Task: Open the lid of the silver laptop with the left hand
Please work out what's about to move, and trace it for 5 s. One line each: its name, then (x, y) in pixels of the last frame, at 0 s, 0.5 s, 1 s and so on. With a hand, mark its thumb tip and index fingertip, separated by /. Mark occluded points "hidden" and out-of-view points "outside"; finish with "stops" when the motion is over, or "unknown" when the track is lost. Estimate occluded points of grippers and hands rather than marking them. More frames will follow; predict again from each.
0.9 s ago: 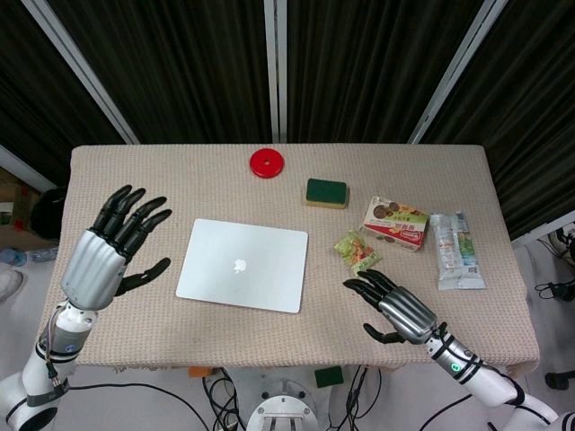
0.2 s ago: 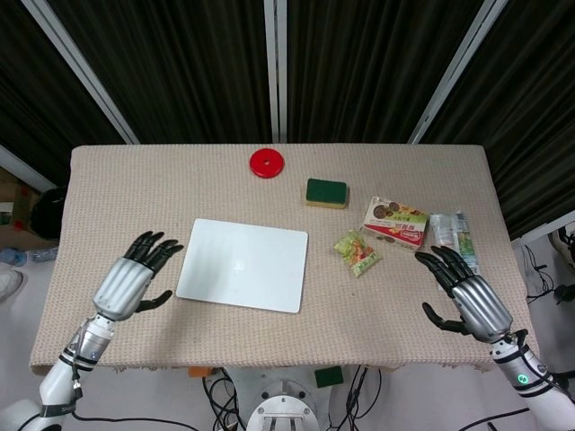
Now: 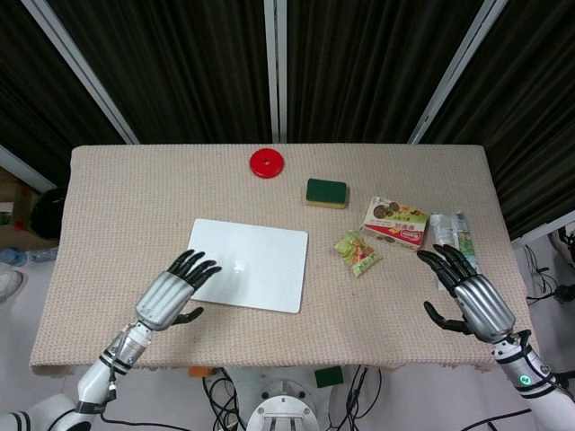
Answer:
silver laptop: (243, 265) (243, 265) (243, 265) (243, 262) (245, 254) (246, 248) (246, 245) (246, 243) (246, 242) (245, 242) (246, 238)
left robot hand: (202, 309)/(221, 268) (234, 312)/(258, 277) (237, 306)/(258, 271) (238, 304)/(259, 268) (241, 294)/(257, 261) (243, 281)/(256, 250) (244, 272)/(255, 240) (244, 267)/(254, 235) (244, 267)/(254, 234) (244, 260)/(254, 228) (243, 244)/(253, 211)
right robot hand: (425, 304)/(418, 253) (420, 303)/(411, 254) (422, 304)/(414, 255) (424, 304)/(417, 255) (421, 305)/(413, 256) (413, 313)/(402, 266) (375, 318)/(353, 281) (348, 314)/(322, 282) (329, 307)/(304, 277) (316, 307)/(290, 279) (308, 307)/(283, 279)

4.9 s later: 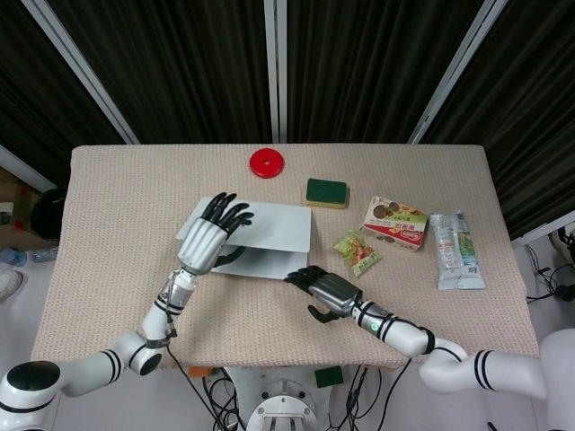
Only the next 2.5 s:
silver laptop: (245, 238) (246, 236) (247, 233) (248, 227) (250, 215) (251, 205)
left robot hand: (243, 248)/(253, 215) (240, 231)/(252, 195) (238, 211)/(251, 174) (241, 186)/(252, 148) (240, 164)/(249, 127) (231, 147)/(236, 112)
right robot hand: (309, 307)/(284, 279) (305, 306)/(281, 279) (302, 305)/(278, 279) (301, 303)/(277, 277) (300, 301)/(276, 275) (301, 298)/(277, 272)

